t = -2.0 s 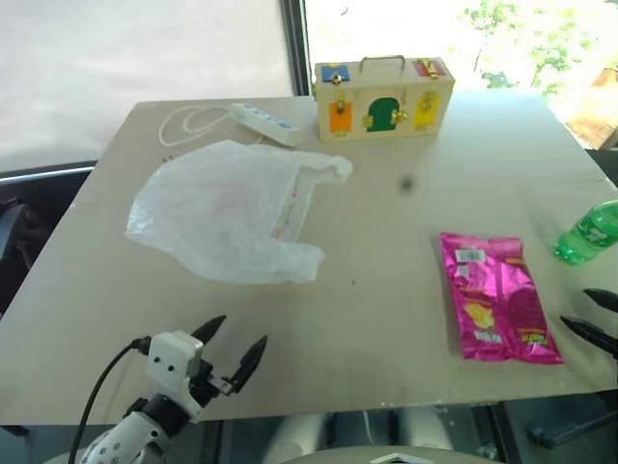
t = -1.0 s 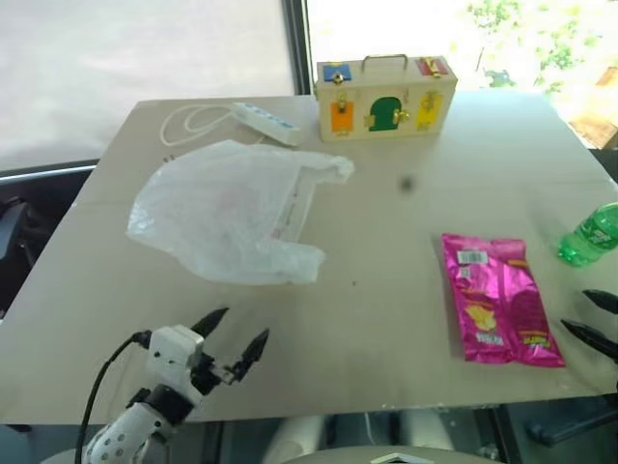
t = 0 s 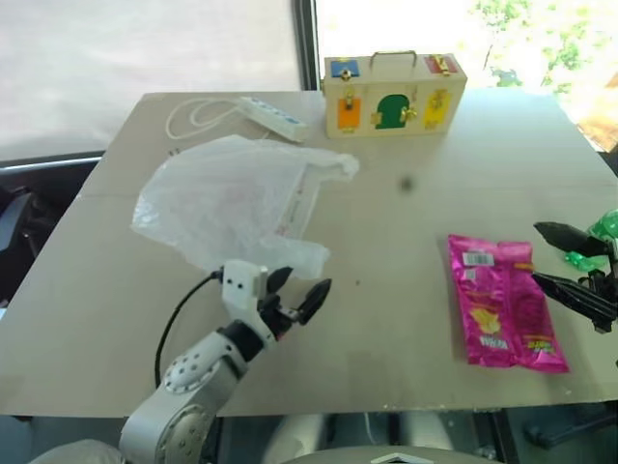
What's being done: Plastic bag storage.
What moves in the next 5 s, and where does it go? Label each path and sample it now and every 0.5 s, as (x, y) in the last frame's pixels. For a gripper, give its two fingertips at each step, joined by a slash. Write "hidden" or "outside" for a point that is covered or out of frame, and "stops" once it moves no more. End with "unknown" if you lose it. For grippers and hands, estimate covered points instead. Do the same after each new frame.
white plastic bag: (236, 205) (236, 205) (236, 205) (236, 206) (233, 215) (230, 220) (259, 217) (308, 212) (357, 206) (366, 207) (355, 209)
pink snack packet: (503, 304) (503, 304) (503, 304) (501, 301) (497, 299) (472, 294) (467, 288) (479, 289) (490, 290) (461, 282) (416, 245)
green soda bottle: (601, 238) (601, 238) (601, 238) (598, 235) (594, 232) stops
left gripper: (292, 268)/(331, 279) (308, 259)/(330, 261) (316, 261)/(323, 262) (270, 240)/(274, 241) (252, 248)/(256, 250) (264, 259)/(267, 262) (288, 257)/(291, 260) (315, 245)/(318, 247) (342, 233)/(345, 235) (344, 252)/(347, 255) (349, 273)/(351, 276)
right gripper: (534, 224)/(531, 275) (538, 220)/(534, 269) (533, 221)/(529, 272) (513, 243)/(498, 277) (531, 282)/(513, 304) (503, 299)/(495, 306) (499, 293)/(495, 296) (515, 286)/(512, 290) (532, 279)/(528, 283) (498, 275)/(494, 278) (450, 246)/(446, 249)

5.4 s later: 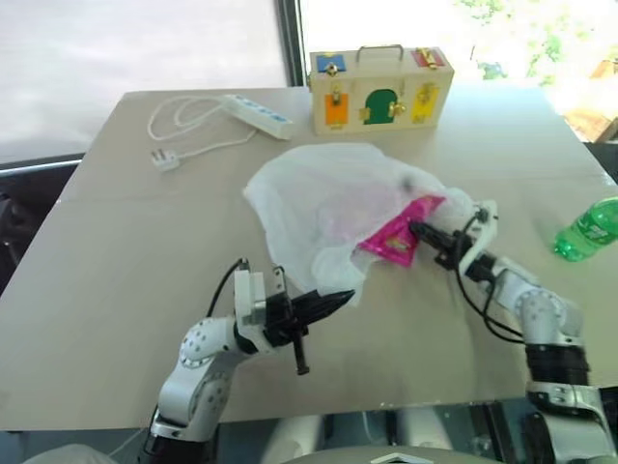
white plastic bag: (346, 211) (330, 204) (324, 204) (331, 204) (328, 206) (323, 205) (315, 203) (307, 201) (296, 204) (263, 224) (286, 229)
pink snack packet: (380, 215) (324, 203) (308, 205) (314, 206) (311, 207) (308, 207) (304, 207) (300, 206) (288, 205) (250, 220) (270, 227)
green soda bottle: (591, 227) (586, 223) (587, 224) (591, 227) (579, 218) (541, 221) (471, 220) (400, 220) (354, 212) (310, 215) (340, 226)
left gripper: (352, 290)/(354, 292) (361, 278)/(364, 280) (358, 256)/(361, 259) (355, 245)/(357, 248) (351, 244)/(353, 247) (348, 241)/(351, 244) (348, 238)/(351, 241) (348, 235)/(351, 238) (356, 244)/(359, 247) (355, 247)/(358, 250) (344, 256)/(347, 259)
right gripper: (411, 222)/(408, 226) (394, 212)/(377, 219) (502, 156)/(462, 177) (616, 137)/(586, 153) (611, 176)/(582, 177) (551, 214)/(530, 202) (475, 212)/(460, 199) (400, 211)/(390, 197) (350, 208)/(343, 199) (315, 218)/(308, 211) (361, 202)/(344, 210)

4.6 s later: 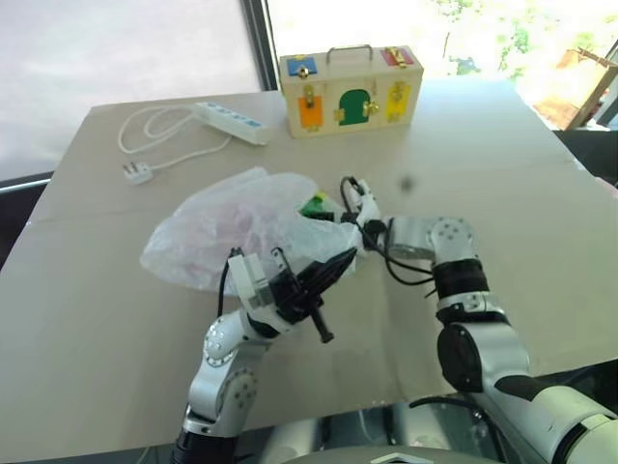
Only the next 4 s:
white plastic bag: (255, 228) (294, 230) (301, 230) (311, 228) (314, 228) (328, 183) (359, 70) (371, 132) (391, 203)
pink snack packet: (241, 224) (277, 227) (284, 228) (290, 227) (292, 226) (310, 189) (355, 97) (365, 153) (372, 191)
green soda bottle: (301, 217) (350, 229) (363, 232) (368, 231) (369, 231) (370, 199) (369, 116) (377, 186) (388, 221)
left gripper: (354, 247)/(357, 250) (341, 259)/(344, 262) (340, 258)/(343, 261) (340, 259)/(343, 262) (338, 259)/(341, 262) (295, 186)/(300, 188) (195, 0)/(204, 1) (222, 98)/(238, 104) (202, 285)/(239, 304)
right gripper: (309, 220)/(301, 214) (374, 197)/(354, 210) (380, 188)/(362, 203) (427, 209)/(405, 226) (433, 206)/(416, 214) (461, 148)/(457, 150) (543, 0)/(539, 0) (510, 52)/(511, 70) (580, 233)/(559, 246)

